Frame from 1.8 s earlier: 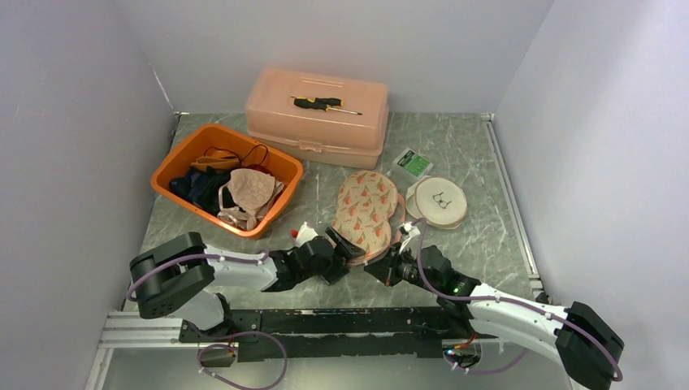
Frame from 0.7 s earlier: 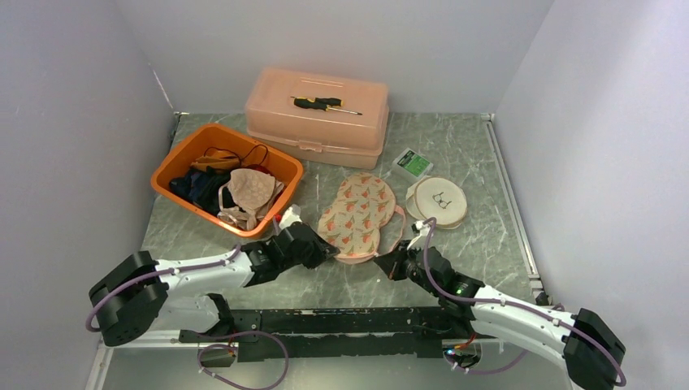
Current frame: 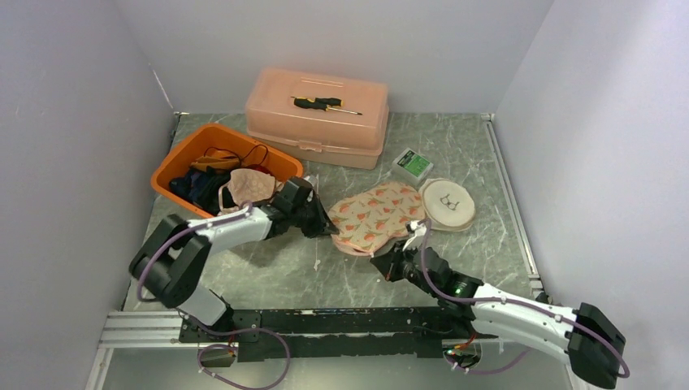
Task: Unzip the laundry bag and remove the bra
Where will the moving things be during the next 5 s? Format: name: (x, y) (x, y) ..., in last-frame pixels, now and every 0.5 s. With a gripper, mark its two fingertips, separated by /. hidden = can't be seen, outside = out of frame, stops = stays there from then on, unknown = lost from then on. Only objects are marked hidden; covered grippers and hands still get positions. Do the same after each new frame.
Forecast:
patterned peach laundry bag: (376, 218) (379, 223) (379, 224) (378, 226) (372, 228) (366, 227) (362, 230) (363, 237) stops
robot's left gripper: (336, 231)/(336, 231) (318, 248)/(338, 235) (334, 265)/(352, 246) (347, 250)/(352, 243) (342, 244)/(343, 244) (326, 234)/(326, 234) (323, 233)/(326, 232) (312, 239)/(333, 228) (333, 261)/(354, 247) (342, 255)/(351, 247) (346, 247)/(346, 247)
robot's right gripper: (372, 259)/(372, 259) (366, 264)/(366, 264) (359, 261)/(359, 261) (359, 263)/(360, 263) (372, 260)/(372, 260) (377, 259)/(377, 259) (361, 268)/(361, 268) (358, 269)/(358, 268) (355, 268)/(356, 268) (355, 267)/(355, 267) (364, 268)/(364, 268)

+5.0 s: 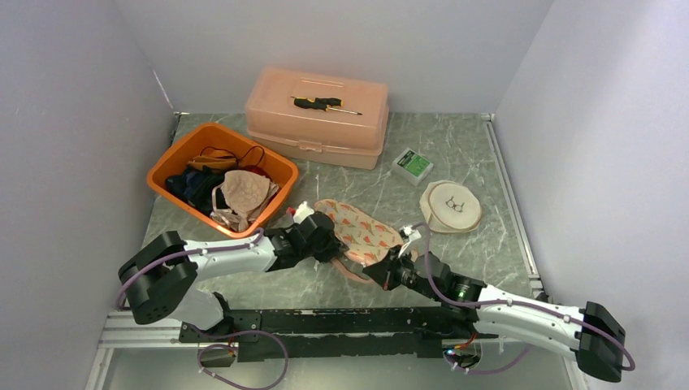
patterned peach laundry bag: (363, 236) (354, 229) (357, 224) (356, 221) (352, 221) (351, 222) (351, 221) (349, 219) (357, 218) (368, 219) (366, 219)
robot's left gripper: (345, 246)/(345, 246) (331, 234)/(331, 234) (335, 226)/(344, 223) (340, 252)/(366, 241) (342, 267)/(365, 252) (344, 263)/(357, 254) (348, 256)/(348, 256) (337, 248)/(337, 248) (340, 246)/(343, 245) (325, 267)/(347, 258) (336, 271)/(356, 256)

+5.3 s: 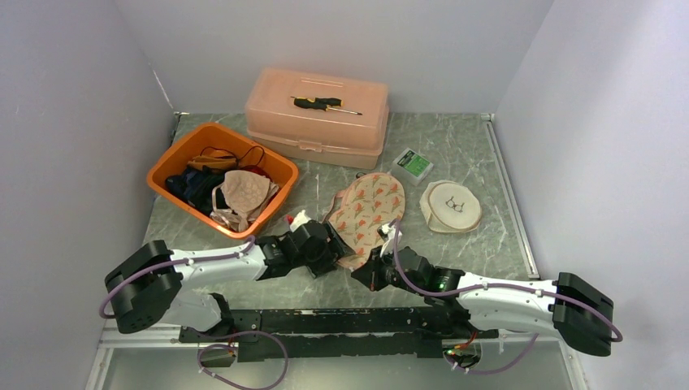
robot's left gripper: (335, 266)/(353, 252) (340, 256)/(341, 255) (337, 249)/(337, 249) (334, 246)/(334, 246) (334, 247)/(335, 246) (312, 248)/(332, 242) (308, 228)/(329, 228) (322, 225)/(336, 226) (327, 229)/(327, 229) (319, 222)/(319, 222) (331, 233)/(331, 233)
robot's right gripper: (352, 273)/(352, 273) (353, 272)/(354, 272) (364, 271)/(364, 271) (374, 270)/(374, 270) (373, 270)/(382, 270) (369, 249)/(389, 246) (377, 257)/(393, 255) (377, 256)/(393, 254) (383, 243)/(400, 240) (384, 232)/(406, 231) (389, 224)/(409, 230)

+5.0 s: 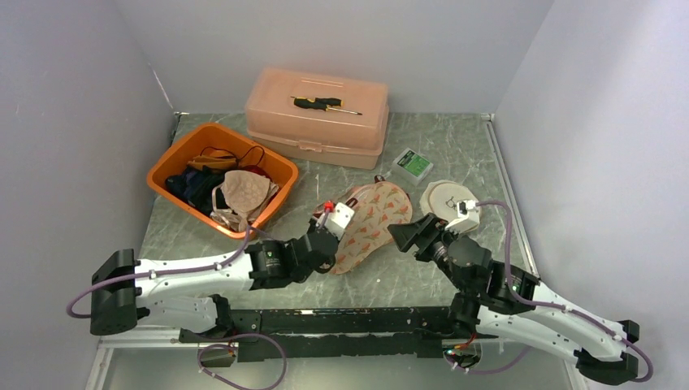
patterned peach laundry bag: (366, 224) (363, 225) (367, 235) (373, 250) (375, 253) (375, 253) (375, 253) (377, 254) (375, 256) (364, 258) (359, 252)
dark red bra: (361, 221) (361, 221) (361, 222) (361, 222) (361, 222) (361, 222) (361, 222) (362, 224) (359, 231) (346, 235) (340, 231)
robot's left gripper: (333, 233)/(333, 233) (356, 252)/(356, 253) (378, 281)/(381, 289) (365, 251)/(378, 271) (312, 244)/(335, 251) (296, 243)/(317, 239) (299, 239)/(311, 234) (308, 241)/(310, 240) (318, 256)/(318, 256) (303, 263)/(303, 263) (306, 264)/(306, 264)
robot's right gripper: (390, 225)/(409, 231) (391, 231)/(411, 240) (419, 231)/(439, 241) (413, 232)/(436, 239) (392, 245)/(414, 253) (382, 245)/(400, 251) (384, 253)/(399, 256) (385, 256)/(400, 260) (394, 247)/(409, 258) (386, 239)/(401, 250) (374, 230)/(388, 239)

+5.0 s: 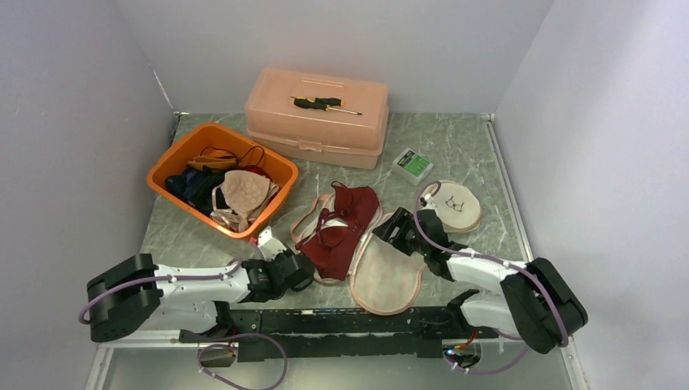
patterned peach laundry bag: (358, 252) (363, 251) (365, 250) (365, 250) (365, 250) (365, 250) (365, 250) (366, 250) (369, 251) (374, 246) (377, 238)
robot's left gripper: (306, 264)/(306, 264) (302, 267)/(312, 261) (286, 254)/(301, 250) (302, 251)/(311, 249) (306, 250)/(313, 248) (301, 254)/(312, 251) (300, 227)/(327, 224) (306, 227)/(330, 222) (312, 245)/(336, 241) (321, 257)/(345, 255) (324, 258)/(348, 256)
robot's right gripper: (373, 230)/(388, 239) (381, 222)/(400, 229) (386, 245)/(402, 248) (385, 253)/(399, 256) (388, 250)/(402, 257) (383, 240)/(398, 251) (382, 231)/(398, 239) (378, 230)/(394, 238) (371, 223)/(386, 232) (361, 212)/(377, 221) (351, 208)/(368, 214)

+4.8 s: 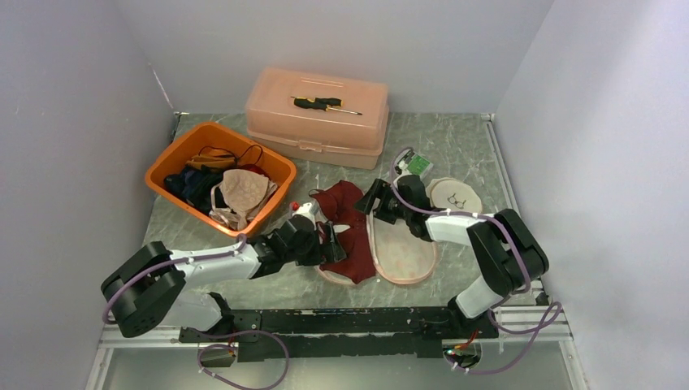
robot's left gripper: (321, 257)/(345, 254) (328, 259)/(352, 258) (309, 248)/(336, 245) (254, 218)/(285, 208) (292, 228)/(313, 221) (342, 239)/(359, 238) (336, 246)/(347, 244) (331, 252)/(341, 249) stops
robot's right gripper: (353, 206)/(369, 213) (353, 209)/(372, 215) (369, 189)/(393, 194) (379, 218)/(398, 221) (364, 232)/(379, 235) (363, 219)/(379, 223) (359, 220)/(372, 227) (354, 221)/(366, 227) (345, 216)/(356, 223) (343, 224)/(349, 227) (345, 228)/(346, 229)

